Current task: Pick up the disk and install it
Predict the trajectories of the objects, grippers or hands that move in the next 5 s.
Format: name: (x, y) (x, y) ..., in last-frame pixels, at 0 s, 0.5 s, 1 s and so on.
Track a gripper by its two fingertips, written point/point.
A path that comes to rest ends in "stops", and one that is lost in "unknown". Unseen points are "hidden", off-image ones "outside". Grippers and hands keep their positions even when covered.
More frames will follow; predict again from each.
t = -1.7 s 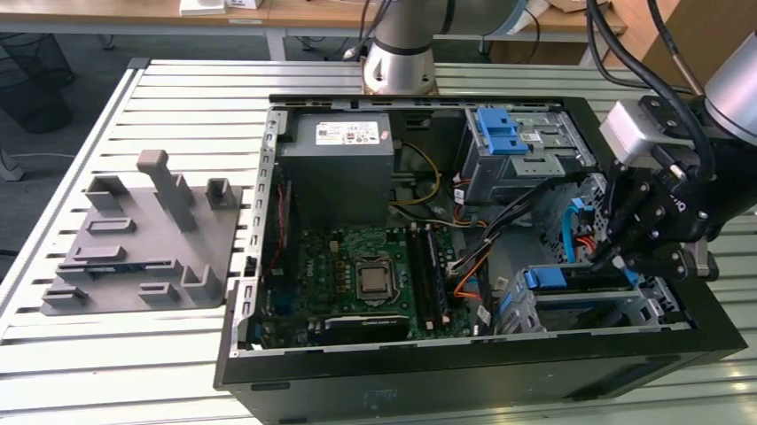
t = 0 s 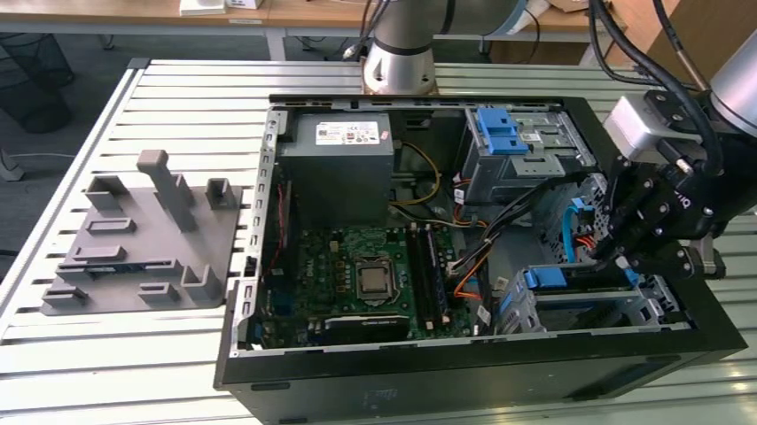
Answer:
black robot gripper: (591, 260)/(598, 269) (593, 258)/(600, 267) (594, 256)/(601, 266) (595, 255)/(602, 264) (596, 253)/(603, 262) (596, 251)/(603, 260) (597, 249)/(604, 258) (597, 247)/(604, 256) (597, 244)/(604, 254) stops

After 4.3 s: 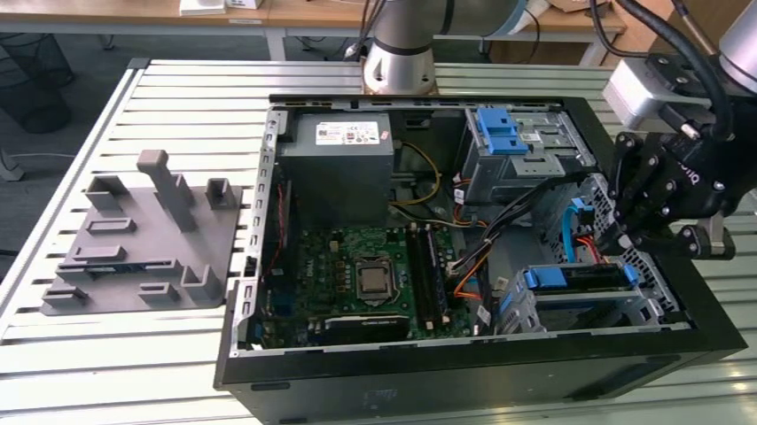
black robot gripper: (597, 243)/(604, 253) (596, 241)/(603, 251) (594, 239)/(601, 249) (593, 237)/(600, 247) (592, 234)/(599, 244) (588, 231)/(595, 241) (582, 227)/(589, 237) (577, 222)/(585, 231) (575, 218)/(582, 228) stops

